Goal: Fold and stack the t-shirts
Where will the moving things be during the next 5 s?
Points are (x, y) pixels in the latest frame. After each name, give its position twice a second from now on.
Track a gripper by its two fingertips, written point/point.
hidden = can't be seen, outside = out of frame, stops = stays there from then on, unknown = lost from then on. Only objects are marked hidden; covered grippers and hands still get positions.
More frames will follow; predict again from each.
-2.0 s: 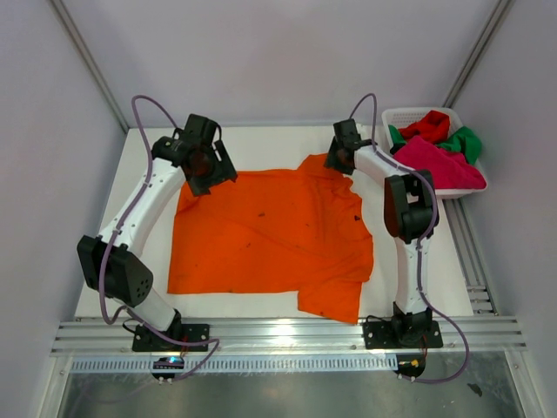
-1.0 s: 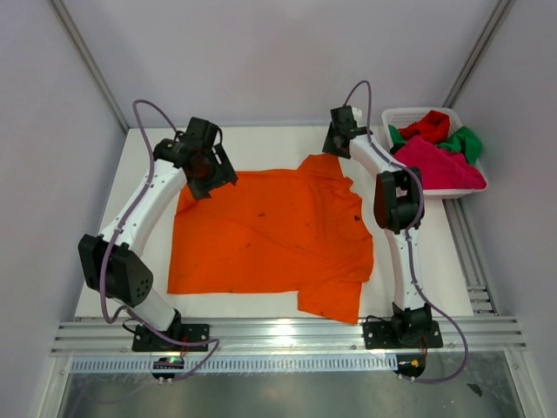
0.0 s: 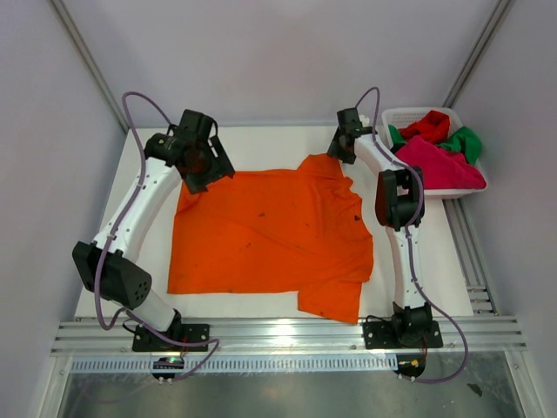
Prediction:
robot's left gripper: (209, 186)/(231, 175) (207, 187)/(230, 176) (205, 196)/(227, 185) (209, 201)/(229, 193) (217, 205)/(236, 197) (216, 203)/(236, 195) (216, 204)/(236, 197) (215, 210)/(235, 203) stops
robot's right gripper: (331, 156)/(342, 160) (332, 158)/(333, 158) (331, 158)/(331, 158) (338, 172)/(338, 172) (339, 160)/(339, 160) (324, 175)/(324, 175) (318, 197)/(325, 197) (321, 179)/(329, 180) (319, 182)/(326, 182) (331, 180)/(338, 180) (330, 183)/(337, 183)

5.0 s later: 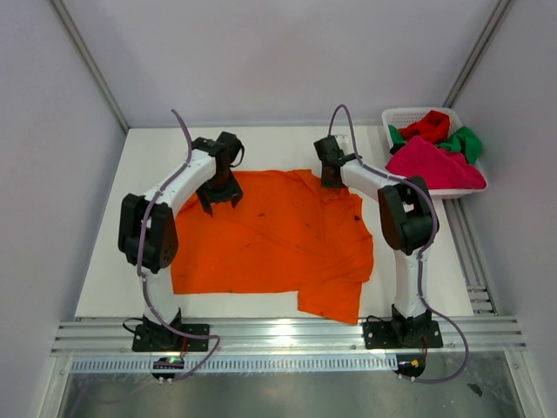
robot's left gripper: (213, 213)/(233, 206) (216, 213)/(235, 205) (219, 212)/(238, 204) (223, 215)/(242, 208) (225, 216)/(244, 209) (226, 215)/(245, 208) (227, 215)/(246, 207) (231, 213)/(246, 208) (225, 193)/(244, 186) (182, 187)/(197, 177) (185, 176)/(200, 167)
robot's right gripper: (330, 184)/(337, 184) (327, 191)/(334, 191) (324, 192)/(331, 192) (314, 189)/(321, 190) (317, 189)/(324, 190) (321, 192)/(328, 192) (319, 196)/(326, 196) (321, 196)/(321, 196) (322, 193)/(322, 193) stops

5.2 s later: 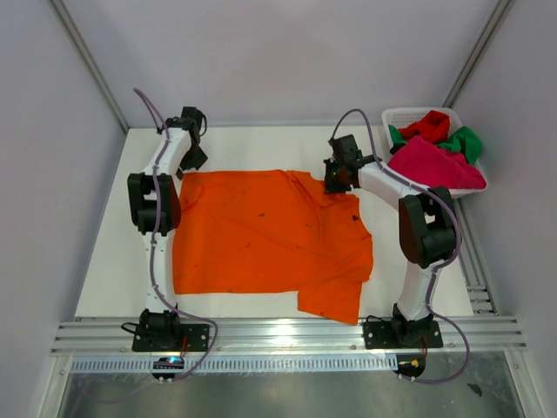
orange t-shirt: (273, 238) (273, 238) (273, 238) (272, 234) (271, 230) (270, 227) (268, 224) (269, 229) (270, 236) (270, 239) (270, 242)
robot's left gripper: (181, 178)/(196, 168) (177, 184)/(191, 175) (187, 177)/(187, 177) (186, 180)/(186, 180) (180, 160)/(180, 160) (183, 150)/(183, 150) (176, 149)/(176, 149) (177, 157)/(177, 157) (184, 177)/(184, 177) (177, 187)/(177, 187) (171, 190)/(171, 190)
robot's right gripper: (326, 192)/(326, 192) (327, 191)/(327, 191) (330, 190)/(330, 190) (333, 187)/(333, 187) (337, 142)/(337, 142) (340, 142)/(340, 142) (347, 138)/(347, 138) (349, 149)/(349, 149) (344, 168)/(344, 168) (347, 181)/(347, 181) (351, 191)/(351, 191)

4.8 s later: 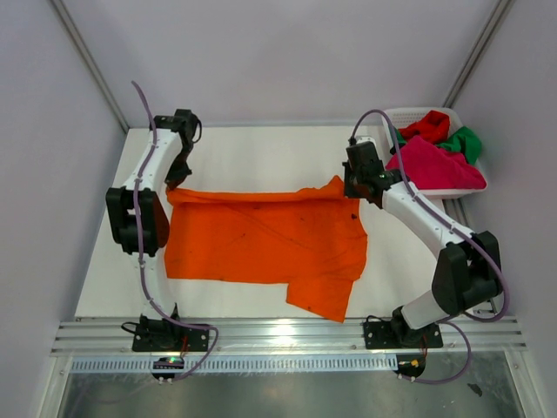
robot's left gripper: (171, 189)/(171, 189) (174, 205)/(174, 205) (177, 212)/(177, 212) (176, 217)/(176, 217) (174, 227)/(174, 227) (165, 231)/(180, 230) (167, 224)/(181, 223) (170, 217)/(184, 216) (172, 212)/(186, 211) (173, 212)/(187, 211) (187, 219)/(200, 216)
robot's right gripper: (350, 190)/(350, 190) (349, 196)/(349, 196) (346, 208)/(346, 208) (346, 210)/(346, 210) (345, 210)/(345, 210) (345, 212)/(345, 212) (345, 212)/(345, 212) (347, 215)/(347, 215) (351, 226)/(351, 226) (347, 234)/(355, 234) (327, 202)/(335, 202)

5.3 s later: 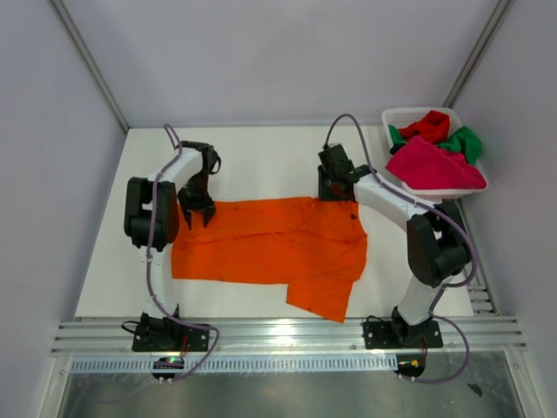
robot's left gripper: (191, 229)/(204, 227) (191, 230)/(203, 228) (186, 228)/(199, 226) (174, 225)/(186, 223) (178, 199)/(191, 194) (196, 192)/(210, 186) (197, 188)/(211, 182) (194, 182)/(209, 176) (193, 182)/(207, 176) (191, 182)/(206, 176) (187, 213)/(200, 207)
robot's right gripper: (322, 197)/(330, 197) (319, 195)/(327, 195) (324, 196)/(332, 196) (326, 199)/(335, 199) (320, 226)/(332, 227) (331, 271)/(342, 277) (340, 299)/(352, 307) (335, 310)/(347, 318) (327, 309)/(338, 316) (332, 313)/(332, 313) (333, 304)/(333, 304)

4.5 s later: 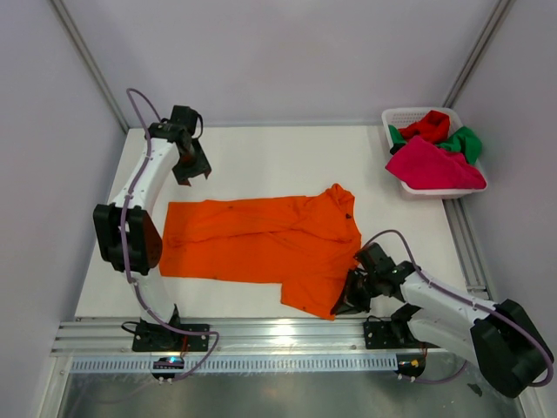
orange t-shirt: (267, 246) (267, 244) (266, 244) (266, 243) (266, 243) (266, 243) (266, 243) (266, 243) (264, 239) (265, 232) (266, 225)
robot's left gripper: (191, 182)/(205, 176) (186, 218)/(199, 212) (175, 256)/(186, 245) (166, 283)/(173, 270) (166, 291)/(172, 278) (163, 289)/(169, 276) (168, 281)/(172, 267) (168, 278)/(171, 269) (169, 272)/(169, 272) (174, 250)/(174, 250) (176, 220)/(176, 220)
robot's right gripper: (332, 313)/(332, 313) (332, 303)/(332, 303) (332, 300)/(332, 300) (331, 299)/(331, 299) (330, 296)/(330, 296) (333, 295)/(333, 295) (338, 290)/(338, 290) (340, 286)/(340, 286) (343, 275)/(343, 275) (341, 243)/(341, 243) (341, 209)/(341, 209)

